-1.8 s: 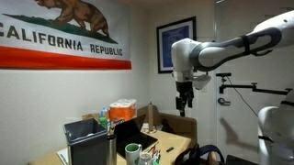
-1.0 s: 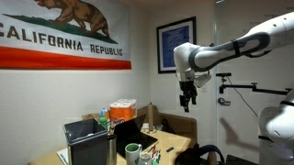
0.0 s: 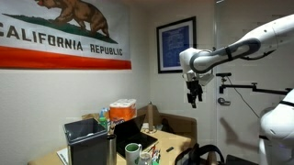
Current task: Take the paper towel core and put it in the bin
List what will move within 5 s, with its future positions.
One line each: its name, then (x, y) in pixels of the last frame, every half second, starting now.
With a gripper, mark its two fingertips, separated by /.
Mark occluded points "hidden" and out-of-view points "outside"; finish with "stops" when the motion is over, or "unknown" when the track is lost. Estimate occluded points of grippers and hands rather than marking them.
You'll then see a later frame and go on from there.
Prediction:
gripper: (200, 102)/(194, 108) (199, 99)/(194, 105) (192, 99)/(188, 105) (189, 94)/(185, 100) (190, 93)/(185, 98) (188, 95)/(184, 101) (180, 100)/(176, 105) (169, 100)/(166, 104) (163, 99)/(160, 104) (159, 100)/(156, 105) (155, 101)/(153, 106)

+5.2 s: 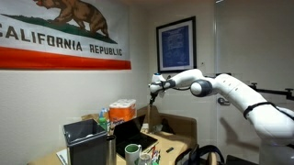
brown cardboard paper towel core: (150, 118) (150, 118) (150, 118) (150, 118) (150, 118) (150, 118) (150, 118) (151, 118) (151, 118) (152, 115) (152, 112)
gripper: (154, 101)/(151, 106) (151, 102)/(149, 107) (150, 102)/(148, 107) (150, 102)/(148, 107) (151, 102)/(149, 107) (150, 103)/(148, 107) (150, 104)/(148, 109) (150, 106)/(149, 110) (151, 107)/(151, 108) (152, 107)/(152, 107) (152, 103)/(152, 103)

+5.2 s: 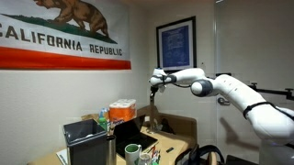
brown cardboard paper towel core: (152, 110) (153, 104) (155, 98) (157, 94) (157, 90) (156, 87) (151, 82) (144, 77) (134, 75) (120, 79) (113, 85)
gripper: (152, 101)/(151, 101) (152, 96)/(152, 96) (154, 90)/(154, 91) (158, 85)/(158, 85) (157, 82)/(157, 82) (156, 79)/(156, 79) (154, 75)/(154, 75) (147, 69)/(147, 69) (137, 64)/(137, 64) (125, 66)/(125, 66) (116, 73)/(116, 73)

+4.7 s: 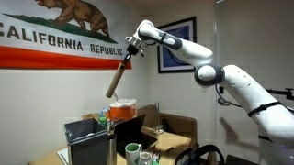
brown cardboard paper towel core: (116, 80) (112, 87) (109, 90) (107, 94) (108, 95) (111, 92) (107, 86) (94, 79) (84, 79) (80, 85) (80, 89)
gripper: (121, 69)/(121, 69) (116, 74)/(116, 74) (114, 73)/(114, 73) (110, 75)/(110, 75) (108, 75)/(108, 75) (112, 75)/(112, 75) (109, 70)/(109, 70) (99, 61)/(99, 61) (90, 59)/(90, 59) (87, 66)/(87, 66) (87, 68)/(87, 68)

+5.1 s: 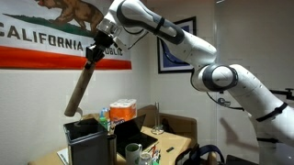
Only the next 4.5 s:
brown cardboard paper towel core: (80, 90) (85, 96) (94, 100) (97, 108) (101, 119) (100, 121) stops
gripper: (87, 68)/(86, 68) (90, 72)/(90, 72) (96, 76)/(95, 76) (97, 81)/(97, 81) (100, 87)/(96, 86) (104, 86)/(93, 85) (108, 85)/(97, 84) (119, 80)/(108, 80) (126, 75)/(117, 75) (127, 74)/(118, 74)

